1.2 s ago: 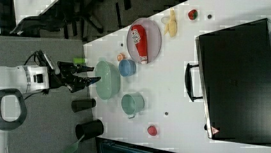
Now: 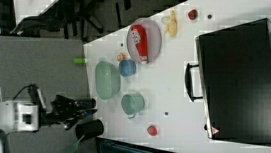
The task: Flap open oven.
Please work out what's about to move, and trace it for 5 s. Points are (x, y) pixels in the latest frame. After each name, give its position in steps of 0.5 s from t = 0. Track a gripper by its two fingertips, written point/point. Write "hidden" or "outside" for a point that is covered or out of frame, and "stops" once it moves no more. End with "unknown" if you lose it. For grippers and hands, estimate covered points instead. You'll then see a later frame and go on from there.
oven door with black handle: (201, 82) (201, 82) (201, 82) (201, 82) (201, 82) (201, 82) (200, 82) (199, 82) (195, 82) (192, 81) (192, 81)
robot gripper: (93, 104)/(97, 110) (113, 107)/(115, 111) (141, 97)/(144, 101) (169, 88)/(174, 91) (186, 84)/(191, 85) (193, 84)/(197, 84) (197, 84)/(201, 83) (195, 83)/(197, 82) (188, 84)/(189, 82) (181, 84)/(182, 83) (179, 86)/(180, 85)

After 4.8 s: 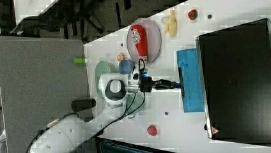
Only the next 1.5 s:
robot gripper: (180, 86)/(181, 85) (177, 85)/(179, 84) (156, 78)/(158, 78) (130, 68)/(134, 71)

